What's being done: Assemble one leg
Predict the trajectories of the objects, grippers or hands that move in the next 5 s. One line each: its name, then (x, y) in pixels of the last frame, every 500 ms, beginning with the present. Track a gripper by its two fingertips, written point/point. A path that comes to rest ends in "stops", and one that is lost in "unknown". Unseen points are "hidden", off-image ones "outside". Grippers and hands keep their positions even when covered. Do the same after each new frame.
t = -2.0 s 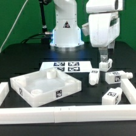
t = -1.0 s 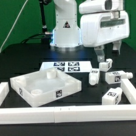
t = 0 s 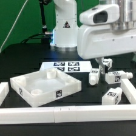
white table leg with tags: (112, 96) (112, 96) (112, 96) (112, 96) (109, 95) (102, 64) (103, 64) (91, 64) (79, 64) (73, 66) (78, 70)
gripper: (107, 75)/(131, 71) (105, 81)/(132, 78) (100, 94)/(125, 93) (98, 101)/(122, 100) (105, 100)/(114, 99) (98, 65)/(107, 64) (98, 66)/(107, 65) (85, 59)/(93, 59) (70, 63)/(78, 63) (68, 67)/(76, 67) (75, 73)/(82, 72)

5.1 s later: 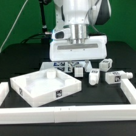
white table leg with tags: (79, 71) (79, 71) (79, 71) (79, 71) (79, 71) (79, 71) (79, 71) (78, 71) (77, 71) stops
white table leg with tags: (94, 76) (94, 76) (94, 76) (94, 76) (94, 76) (94, 76) (94, 76) (95, 76) (95, 76) (94, 74) (94, 72)
gripper: (75, 73)/(82, 72) (69, 68)/(87, 67) (81, 67)/(101, 65) (83, 69)/(103, 68) (87, 71)/(106, 69) (91, 71)/(110, 69) (89, 73)/(108, 72) (88, 76)/(103, 74) (92, 73)/(100, 73) (91, 71)/(99, 70) (89, 71)/(98, 70)

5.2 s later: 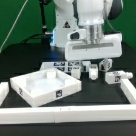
white table leg with tags: (118, 77) (118, 77) (118, 77) (118, 77) (118, 77) (118, 77) (118, 77) (118, 77) (118, 77) (120, 75) (123, 72)
gripper: (86, 70)/(101, 69) (96, 59)/(115, 57) (117, 65)/outside (117, 65)/outside (113, 68)/(134, 67) (109, 70)/(130, 68) (111, 69)/(131, 69) (110, 70)/(126, 73) (112, 73)/(125, 77) (116, 74)/(121, 76) (120, 69)/(126, 70)

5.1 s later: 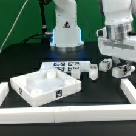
white square tabletop: (45, 86) (45, 86) (45, 86) (45, 86) (45, 86) (45, 86) (45, 86) (45, 86) (45, 86) (45, 86) (48, 89)
gripper: (121, 69)/(127, 70) (119, 67)/(130, 70) (92, 50)/(111, 49) (88, 54)/(110, 49) (48, 67)/(68, 59) (34, 76)/(53, 67) (14, 81)/(35, 73) (5, 86)/(27, 78) (11, 96)/(32, 90) (21, 93)/(23, 93) (19, 95)/(21, 95)

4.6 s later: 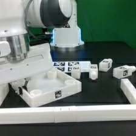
white square tabletop: (45, 86) (48, 89) (74, 91) (90, 93) (100, 94) stops
gripper: (21, 93)/(23, 93) (20, 96)/(22, 95) (44, 95)/(46, 95) (69, 97)/(71, 97) (69, 97)/(71, 97) (61, 89)/(80, 88) (69, 71)/(91, 70) (66, 66)/(88, 64) (66, 64)/(86, 64) (66, 66)/(85, 66) (64, 69)/(82, 70)

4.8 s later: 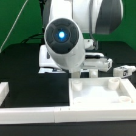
white table leg with tags: (76, 72) (77, 65) (78, 59) (79, 53) (80, 55) (98, 57) (115, 59) (124, 63) (129, 69) (129, 74) (130, 78)
gripper: (64, 68)/(83, 68) (65, 71)/(82, 72) (71, 68)/(79, 68) (74, 53)/(84, 53) (77, 55)/(86, 55) (97, 52)/(108, 51) (102, 54)/(113, 53) (118, 61)/(130, 60) (123, 66)/(135, 65) (124, 70)/(135, 69) (122, 76)/(134, 75)

